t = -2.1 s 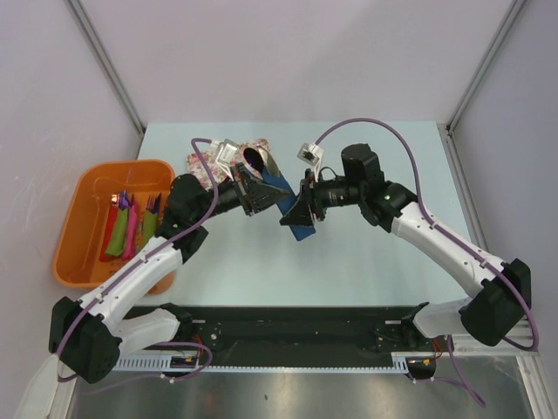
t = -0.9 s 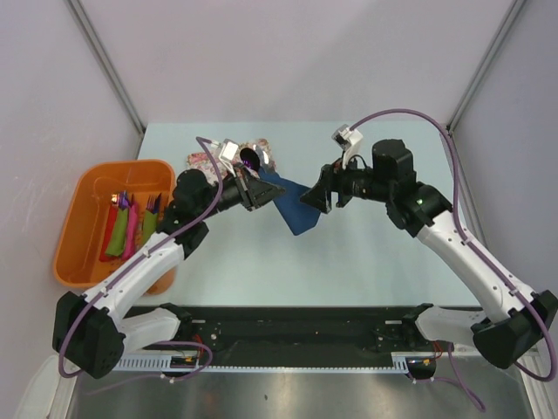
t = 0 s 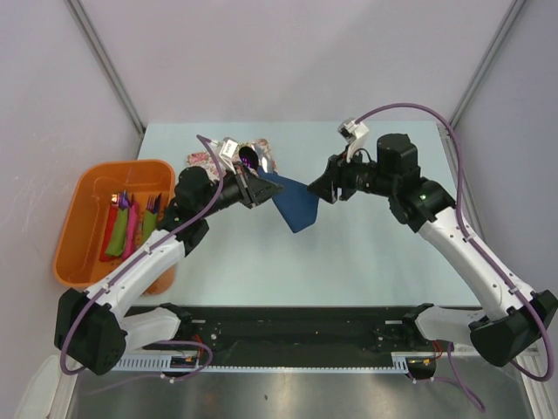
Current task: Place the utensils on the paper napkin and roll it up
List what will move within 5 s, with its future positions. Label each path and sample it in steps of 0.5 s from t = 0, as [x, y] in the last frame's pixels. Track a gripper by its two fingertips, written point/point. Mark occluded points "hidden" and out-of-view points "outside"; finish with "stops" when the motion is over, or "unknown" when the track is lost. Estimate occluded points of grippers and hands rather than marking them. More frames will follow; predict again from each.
blue napkin roll with utensils: [284, 190] [281, 187] [280, 186] [279, 186] [278, 185] [277, 181] [275, 168] [270, 170] [267, 174] [263, 175] [263, 176]
robot's left gripper: [282, 186]/[282, 186] [284, 183]/[285, 183] [285, 182]/[286, 182] [286, 182]/[286, 182] [287, 182]/[287, 182] [280, 178]/[285, 184] [275, 176]/[278, 178] [282, 179]/[282, 179] [279, 186]/[279, 186] [276, 188]/[276, 188] [275, 189]/[275, 190]
robot's right gripper: [307, 188]/[317, 181] [287, 211]/[294, 203] [290, 206]/[301, 195] [286, 208]/[295, 197] [284, 210]/[287, 206] [285, 204]/[285, 204] [280, 193]/[280, 193] [273, 193]/[273, 193] [269, 205]/[276, 196] [271, 217]/[274, 210] [273, 213]/[273, 213]

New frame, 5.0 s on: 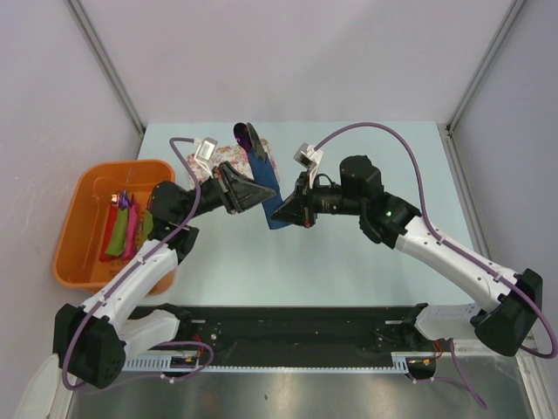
blue napkin roll with utensils: [262, 176] [266, 175] [239, 178] [189, 174] [161, 182] [151, 199] [141, 216] [146, 224] [154, 228] stops
robot's left gripper: [275, 189]/[275, 190] [275, 190]/[275, 190] [245, 193]/[245, 193] [182, 183]/[182, 183] [151, 195]/[151, 195] [140, 211]/[140, 211] [140, 227]/[140, 227] [154, 237]/[154, 237] [160, 237]/[160, 237] [154, 234]/[158, 232] [128, 222]/[148, 217]
robot's right gripper: [272, 213]/[272, 213] [274, 213]/[274, 213] [280, 216]/[294, 196] [295, 211]/[311, 192] [293, 202]/[311, 188] [297, 201]/[314, 189] [300, 203]/[318, 192] [304, 199]/[322, 190] stops

